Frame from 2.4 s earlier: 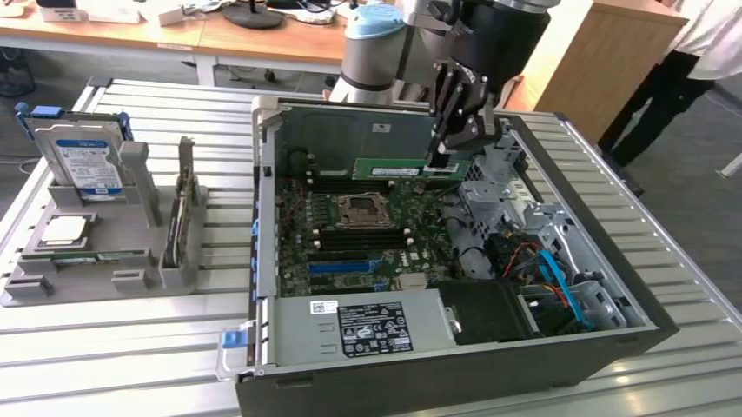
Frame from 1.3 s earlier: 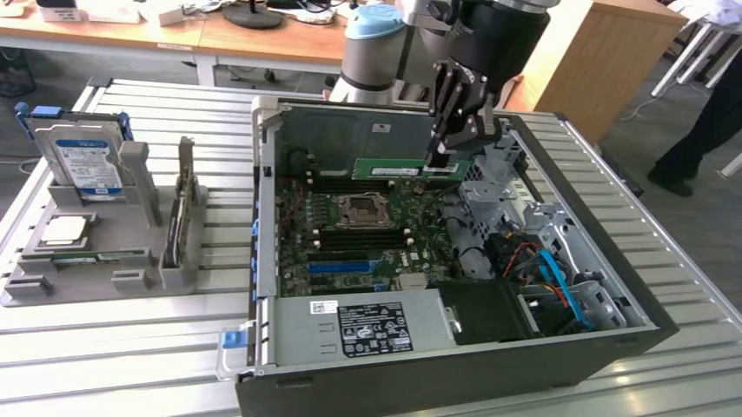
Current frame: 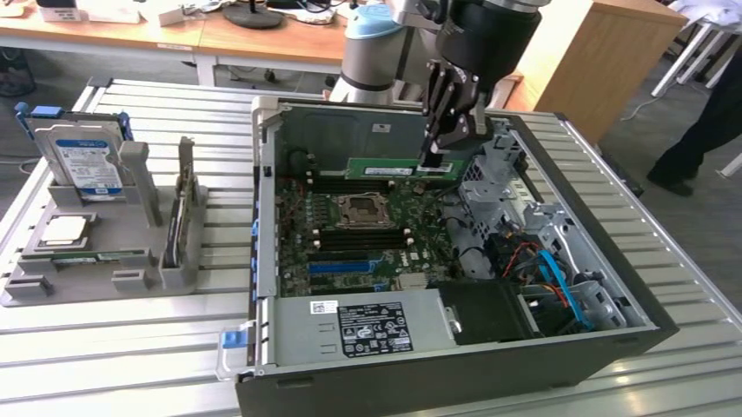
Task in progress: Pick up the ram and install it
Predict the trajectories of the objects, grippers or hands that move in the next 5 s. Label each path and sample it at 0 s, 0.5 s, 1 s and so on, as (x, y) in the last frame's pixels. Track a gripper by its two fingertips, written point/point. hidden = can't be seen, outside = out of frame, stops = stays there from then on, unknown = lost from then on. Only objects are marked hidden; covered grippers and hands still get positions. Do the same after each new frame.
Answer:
green RAM stick: (402, 169) (402, 166) (402, 163) (400, 158) (398, 154) (397, 151) (397, 151) (396, 152) (395, 156) (393, 161) (392, 166)
black gripper: (431, 167)/(430, 162) (430, 164)/(428, 159) (428, 161)/(427, 156) (426, 157)/(424, 152) (423, 152)/(422, 147) (422, 149)/(421, 145) (422, 149)/(421, 145) (422, 151)/(421, 147) (420, 155)/(419, 150) (419, 159)/(418, 154) (417, 164)/(416, 159)

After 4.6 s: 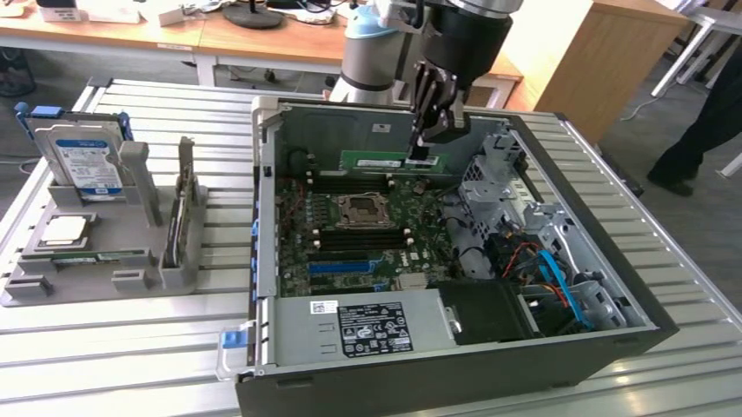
green RAM stick: (393, 162) (392, 167) (391, 170) (391, 171) (391, 171) (390, 171) (388, 171) (388, 171) (388, 173) (387, 176) (385, 180)
black gripper: (419, 160)/(417, 155) (417, 165)/(416, 160) (415, 168)/(414, 163) (414, 169)/(413, 165) (414, 170)/(413, 166) (413, 170)/(412, 165) (412, 169)/(410, 164) (412, 169)/(410, 164) (411, 171)/(410, 166) (410, 174)/(409, 169) (408, 177)/(407, 173)

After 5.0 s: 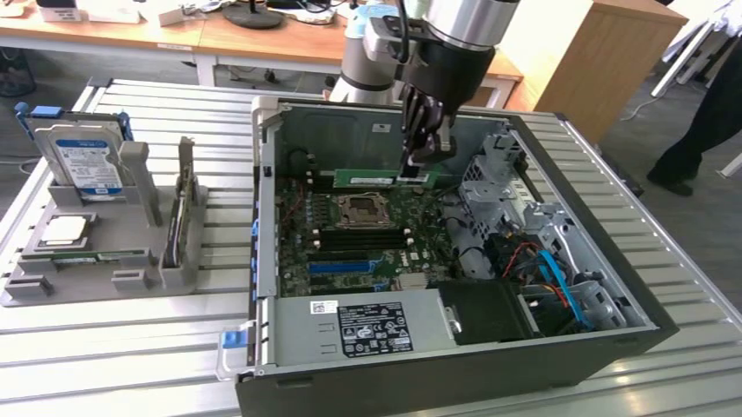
green RAM stick: (385, 180) (384, 182) (383, 184) (382, 187) (381, 190) (381, 192) (381, 194) (381, 196) stops
black gripper: (408, 177)/(407, 173) (408, 181)/(407, 176) (407, 183)/(406, 178) (406, 186)/(405, 181) (405, 189)/(403, 184) (404, 191)/(403, 186) (403, 193)/(402, 188) (403, 195)/(402, 191) stops

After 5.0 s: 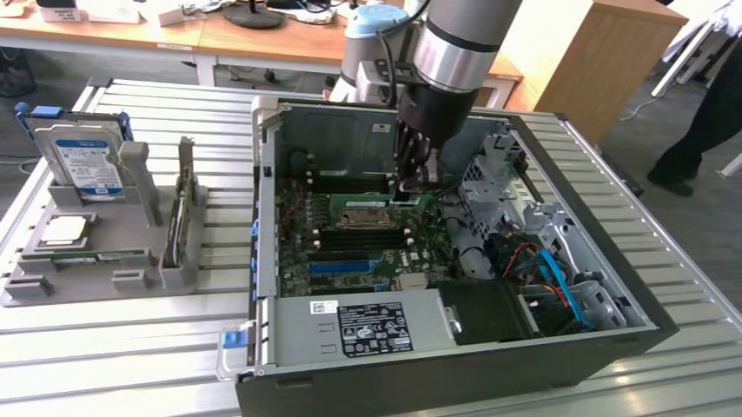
green RAM stick: (379, 202) (378, 204) (378, 207) (377, 210) (376, 212) (376, 214) (375, 216) stops
black gripper: (401, 200)/(400, 196) (400, 203)/(399, 199) (399, 206)/(398, 202) (398, 209)/(397, 204) (397, 211)/(396, 206) (397, 213)/(395, 208) (395, 215)/(394, 211) (394, 217)/(393, 213) stops

